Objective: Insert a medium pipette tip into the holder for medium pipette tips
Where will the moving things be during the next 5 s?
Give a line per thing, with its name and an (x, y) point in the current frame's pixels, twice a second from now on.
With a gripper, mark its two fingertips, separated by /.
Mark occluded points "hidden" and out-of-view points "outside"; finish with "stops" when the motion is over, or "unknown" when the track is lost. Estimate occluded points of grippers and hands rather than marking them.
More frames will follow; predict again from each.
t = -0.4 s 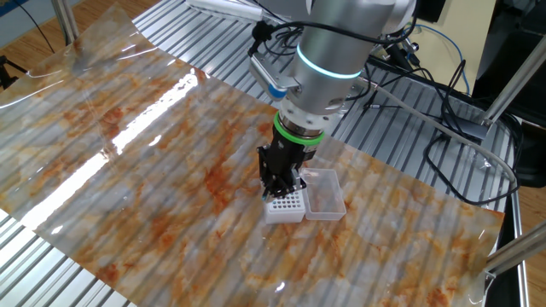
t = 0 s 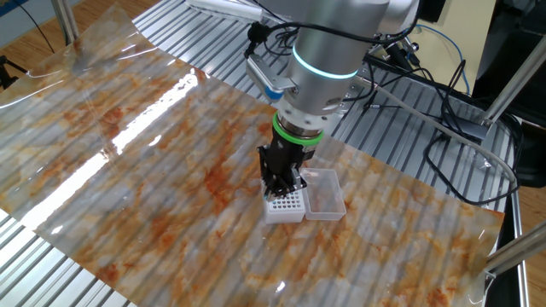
black robot gripper: (266, 194)/(271, 197) (267, 194)/(273, 197) (268, 194)/(274, 197) (269, 194)/(275, 198) (270, 194)/(277, 198) (272, 194)/(278, 198) (273, 194)/(279, 198) (274, 194)/(280, 199) (260, 195)/(267, 199) (236, 197)/(244, 200) (227, 189)/(235, 193)

